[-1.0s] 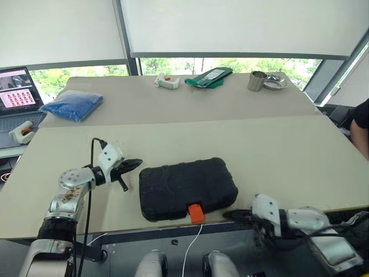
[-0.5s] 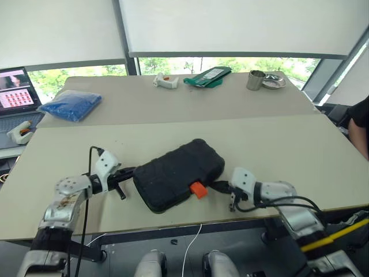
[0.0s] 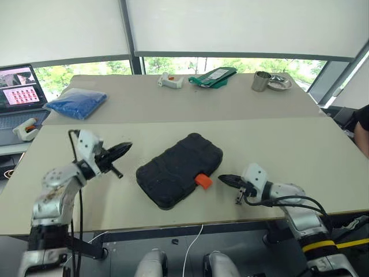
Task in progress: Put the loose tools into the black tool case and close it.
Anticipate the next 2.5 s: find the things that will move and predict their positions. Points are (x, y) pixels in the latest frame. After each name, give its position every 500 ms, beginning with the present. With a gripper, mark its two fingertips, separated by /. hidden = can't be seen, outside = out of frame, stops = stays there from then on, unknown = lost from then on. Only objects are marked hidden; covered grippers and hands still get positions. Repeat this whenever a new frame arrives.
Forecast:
left gripper: (132, 143)/(131, 145) (186, 155)/(185, 158) (191, 161)/(190, 163) stops
right gripper: (219, 176)/(219, 178) (215, 176)/(215, 177) (204, 184)/(204, 185) (198, 186)/(198, 187) (192, 180)/(192, 183) (186, 175)/(186, 178)

